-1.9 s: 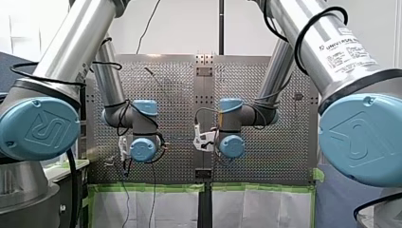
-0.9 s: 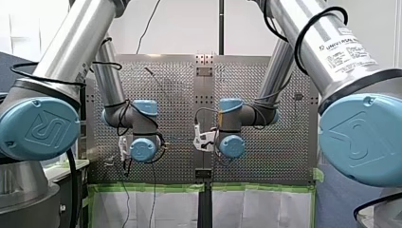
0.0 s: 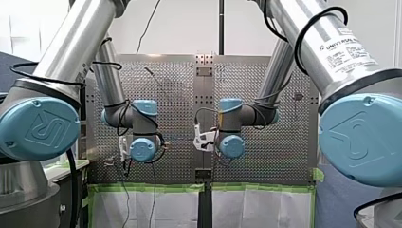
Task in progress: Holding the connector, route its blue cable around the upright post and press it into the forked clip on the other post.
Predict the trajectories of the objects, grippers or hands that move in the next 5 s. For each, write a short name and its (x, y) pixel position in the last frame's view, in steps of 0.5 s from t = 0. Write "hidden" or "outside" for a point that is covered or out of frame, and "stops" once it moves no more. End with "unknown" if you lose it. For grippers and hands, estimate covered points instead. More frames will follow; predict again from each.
robot's right gripper: (216, 134) (215, 134) (216, 134) (215, 134) (215, 134) (216, 134) (216, 134) (216, 134) (216, 134) (216, 134) (211, 147)

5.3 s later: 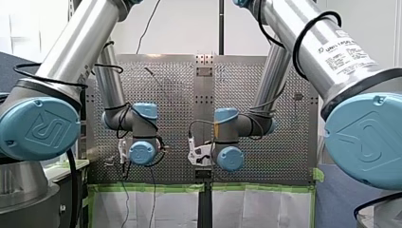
blue cable with connector: (153, 178) (153, 178) (153, 178) (152, 173) (149, 163) (145, 153) (143, 143) (140, 133) (139, 127) stops
robot's left gripper: (158, 142) (158, 142) (158, 142) (159, 130) (154, 119) (151, 107) (144, 89) (135, 65) (134, 50) (136, 55) (128, 57)
robot's right gripper: (210, 148) (210, 148) (210, 148) (206, 127) (220, 117) (215, 92) (208, 72) (206, 63) (204, 59) (199, 60) (196, 52)

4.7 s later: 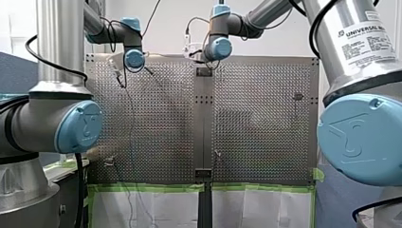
blue cable with connector: (139, 126) (139, 127) (140, 128) (141, 129) (142, 131) (144, 133) (146, 134) (149, 136) (151, 138) (157, 139) (161, 138)
robot's left gripper: (132, 55) (130, 61) (132, 64) (131, 70) (133, 70) (136, 76) (138, 80) (139, 82) (141, 86) stops
robot's right gripper: (198, 56) (196, 46) (196, 41) (196, 56) (197, 67) (198, 75) (195, 94) (198, 104) (204, 113) (214, 122) (230, 129)

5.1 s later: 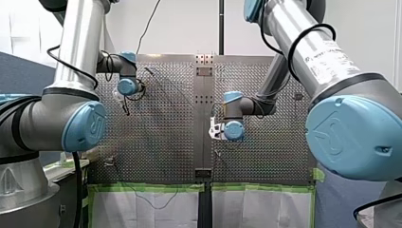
blue cable with connector: (161, 138) (166, 138) (169, 140) (171, 141) (171, 143) stops
robot's right gripper: (234, 131) (255, 139) (264, 164) (267, 187) (262, 188) (256, 189) (254, 194) (258, 213) (262, 221) (259, 210) (257, 196)

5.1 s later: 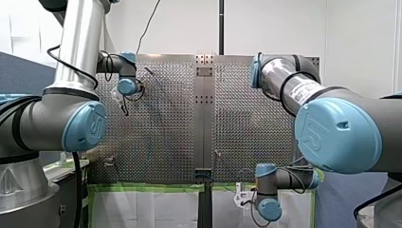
robot's left gripper: (138, 87) (138, 87) (138, 87) (137, 88) (136, 90) (139, 88) (134, 87) (126, 75) (129, 49) (136, 42) (138, 58)
robot's right gripper: (256, 193) (251, 175) (254, 159) (253, 152) stops

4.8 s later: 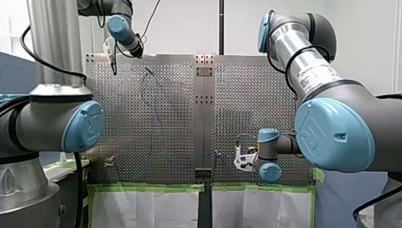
robot's left gripper: (138, 53) (137, 61) (136, 64) (137, 62) (138, 57) (144, 55) (154, 59) (164, 74) (170, 73) (164, 84) (160, 83)

